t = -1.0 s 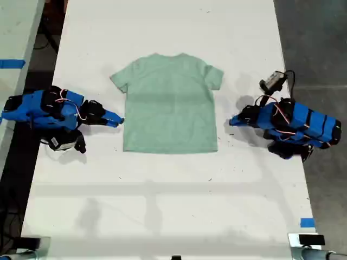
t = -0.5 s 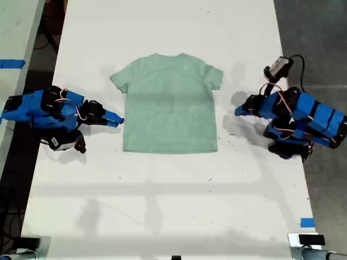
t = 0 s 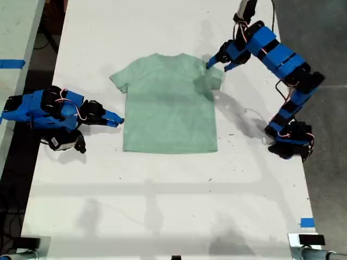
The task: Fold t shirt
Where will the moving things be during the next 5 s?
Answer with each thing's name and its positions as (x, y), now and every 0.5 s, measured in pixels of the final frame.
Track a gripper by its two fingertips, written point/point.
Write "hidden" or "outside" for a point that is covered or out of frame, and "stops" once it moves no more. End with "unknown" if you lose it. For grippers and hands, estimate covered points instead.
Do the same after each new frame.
robot's right gripper: (224, 66)/(236, 70) (228, 71)/(235, 73) (226, 70)/(226, 70) (183, 81)/(185, 81) (198, 71)/(200, 71) (229, 127)/(229, 127) (231, 135)/(231, 135) stops

